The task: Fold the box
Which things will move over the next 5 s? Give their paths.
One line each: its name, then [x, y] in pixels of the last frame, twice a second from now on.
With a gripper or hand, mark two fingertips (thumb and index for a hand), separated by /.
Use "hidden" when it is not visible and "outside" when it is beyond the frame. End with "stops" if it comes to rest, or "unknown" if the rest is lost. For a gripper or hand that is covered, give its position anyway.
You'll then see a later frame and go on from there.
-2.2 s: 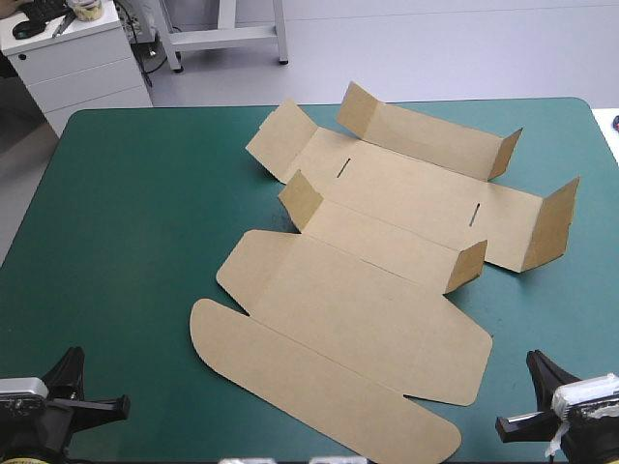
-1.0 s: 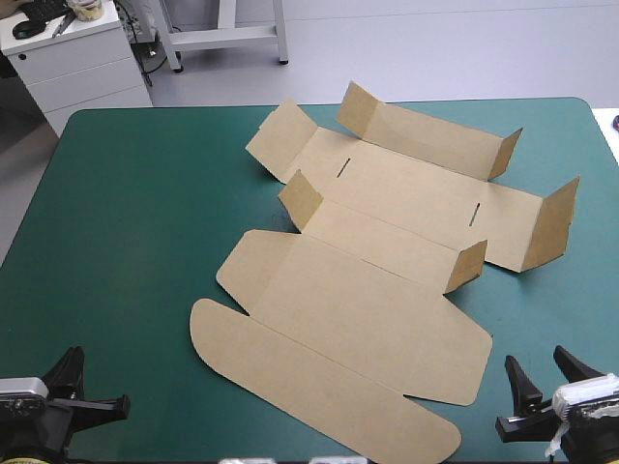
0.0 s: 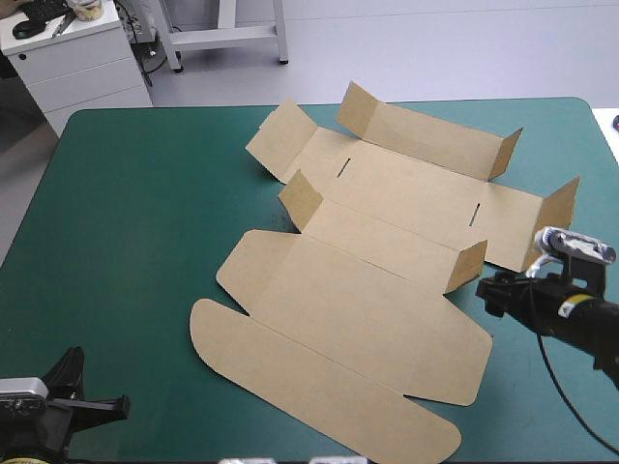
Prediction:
brown cardboard box: [377, 268] [377, 268] [377, 268] [379, 269] [356, 268] [346, 280] [331, 299] [323, 308] stops
left gripper: [72, 348]/[79, 348] [72, 348]/[79, 348] [72, 348]/[79, 348] [72, 348]/[79, 348] [72, 348]/[79, 348] [72, 348]/[79, 348] [72, 348]/[79, 348] [72, 348]/[79, 348] [72, 348]/[79, 348] [63, 349]/[88, 347] [48, 351]/[102, 346]
right gripper: [488, 298]/[524, 286] [477, 285]/[510, 280] [465, 272]/[495, 274] [464, 271]/[475, 273] [446, 239]/[452, 241] [414, 219]/[419, 222] [372, 213]/[375, 211] [336, 214]/[337, 209] [324, 222]/[326, 202] [342, 204]/[357, 180] [371, 166]/[408, 153]

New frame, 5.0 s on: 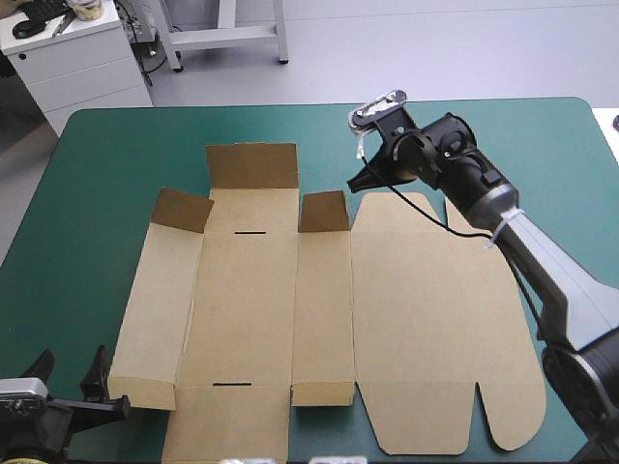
brown cardboard box: [323, 309] [323, 309] [323, 309] [323, 309] [323, 309] [326, 309] [334, 309] [341, 308] [319, 312] [297, 315] [285, 310]
left gripper: [48, 351]/[103, 346] [41, 318]/[101, 317] [89, 293]/[135, 298] [111, 307]/[140, 305] [124, 322]/[148, 323] [144, 331]/[163, 331] [159, 335]/[171, 334] [174, 339]/[179, 336] [170, 300]/[174, 299] [165, 260]/[169, 261] [179, 220]/[183, 223]
right gripper: [370, 166]/[408, 153] [423, 228]/[465, 210] [467, 283]/[516, 265] [475, 293]/[525, 276] [475, 294]/[524, 276] [475, 294]/[524, 276] [475, 294]/[524, 276] [475, 294]/[524, 276] [474, 297]/[524, 281] [473, 300]/[523, 285] [472, 304]/[523, 290]

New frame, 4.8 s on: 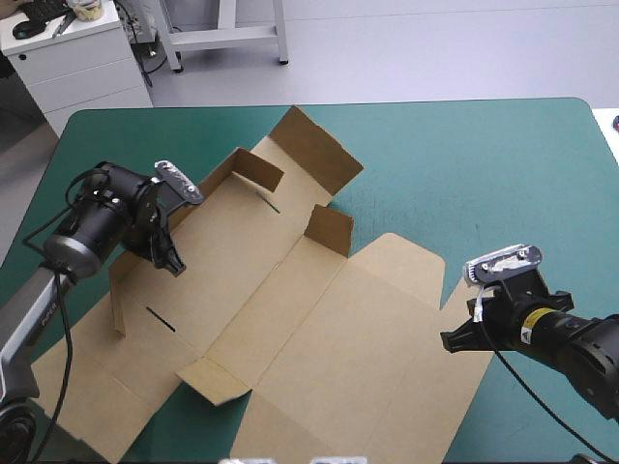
brown cardboard box: [282, 317] [290, 300] [333, 315] [340, 324] stops
left gripper: [162, 235]/[166, 238] [209, 197]/[213, 201] [279, 218]/[281, 224] [283, 231]/[285, 237] stops
right gripper: [472, 303]/[522, 288] [474, 306]/[525, 292] [502, 311]/[550, 301] [517, 308]/[559, 299] [486, 307]/[506, 302] [465, 280]/[470, 277] [457, 213]/[461, 209] [461, 200]/[465, 195] [465, 187]/[469, 182] [467, 195]/[471, 190] [468, 236]/[469, 230]
human hand: [14, 12]/[24, 2] [13, 12]/[24, 2] [10, 12]/[19, 5] [23, 15]/[40, 19] stops

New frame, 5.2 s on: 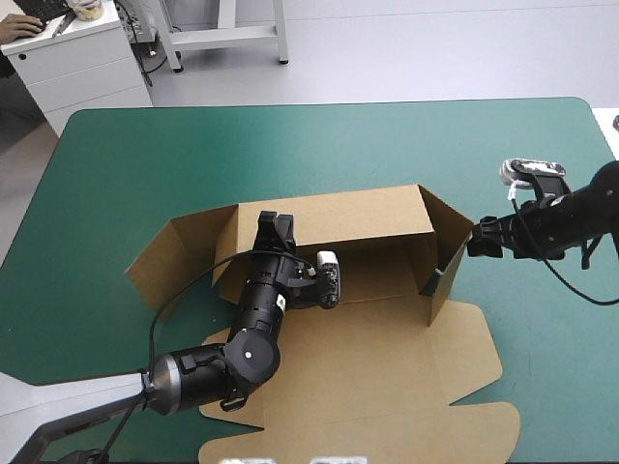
brown cardboard box: [335, 326] [335, 325] [334, 325] [333, 325] [334, 324] [334, 323] [335, 323] [335, 324] [338, 318] [348, 297] [353, 285]
left gripper: [281, 231]/[283, 237] [281, 231]/[283, 237] [280, 231]/[282, 237] [281, 231]/[282, 237] [281, 230]/[283, 236] [281, 229]/[283, 236] [281, 229]/[283, 236] [284, 221]/[284, 241] [291, 217]/[288, 261] [302, 247]/[297, 291] [294, 242]/[296, 285]
right gripper: [468, 250]/[469, 245] [445, 252]/[445, 246] [423, 260]/[427, 252] [418, 271]/[446, 251] [411, 258]/[439, 241] [404, 246]/[433, 231] [406, 237]/[425, 228] [411, 234]/[420, 229] [414, 226]/[422, 221] [425, 202]/[432, 198] [430, 188]/[438, 184]
human hand: [24, 16]/[42, 23] [24, 16]/[42, 24] [24, 17]/[40, 22] [19, 17]/[29, 9] [14, 14]/[23, 6] [9, 11]/[17, 3] [14, 13]/[25, 11] [19, 15]/[33, 15] [13, 11]/[24, 3] [10, 11]/[19, 2] [8, 11]/[16, 2]

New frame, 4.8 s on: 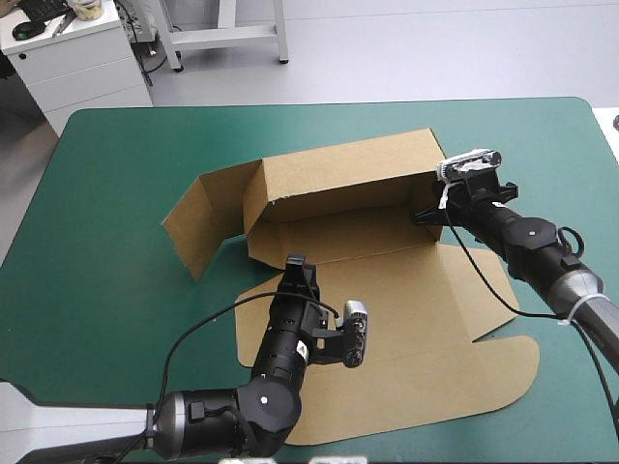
brown cardboard box: [354, 283] [352, 288] [352, 288] [352, 288] [351, 301] [350, 314] [350, 319] [350, 319] [344, 319] stops
left gripper: [309, 266]/[303, 309] [267, 204]/[280, 242] [192, 167]/[198, 180] [96, 187]/[100, 213] [95, 189]/[99, 215] stops
right gripper: [431, 188]/[439, 184] [427, 188]/[435, 185] [427, 188]/[435, 185] [428, 189]/[435, 185] [431, 199]/[438, 196] [435, 209]/[442, 208] [431, 214]/[438, 214] [419, 213]/[436, 213] [408, 200]/[456, 201] [416, 191]/[470, 195] [415, 219]/[468, 224]
human hand: [8, 11]/[16, 2] [8, 11]/[16, 2] [8, 11]/[17, 3] [24, 17]/[42, 23] [23, 18]/[40, 24] [23, 18]/[38, 25] [21, 18]/[34, 19] [16, 16]/[24, 9] [3, 7]/[11, 1] stops

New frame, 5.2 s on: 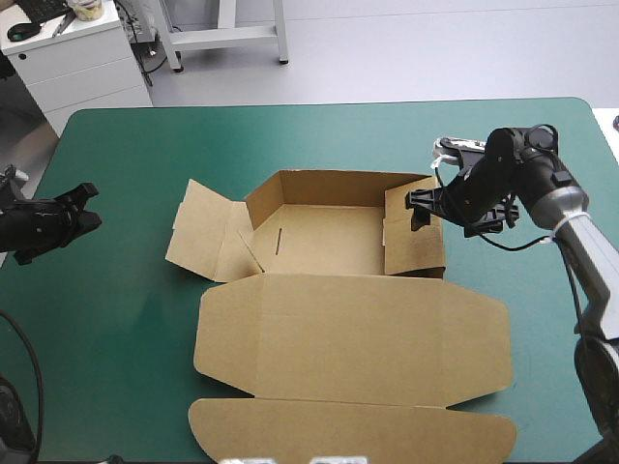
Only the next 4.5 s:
brown cardboard box: [344, 319] [344, 320] [346, 313] [353, 286] [343, 287] [339, 285] [346, 275] [354, 264] [363, 259] [364, 261]
left gripper: [94, 190]/[101, 220] [94, 189]/[99, 219] [93, 189]/[98, 219] [95, 193]/[99, 221] [110, 201]/[113, 219] [132, 206]/[135, 216] [176, 202]/[177, 210] [219, 198]/[220, 204] [246, 192]/[246, 197] [253, 190]/[256, 199]
right gripper: [414, 229]/[467, 235] [411, 242]/[454, 247] [437, 239]/[446, 237] [468, 205]/[477, 203] [468, 203]/[476, 200] [464, 198]/[473, 195] [452, 184]/[461, 182] [440, 171]/[449, 169] stops

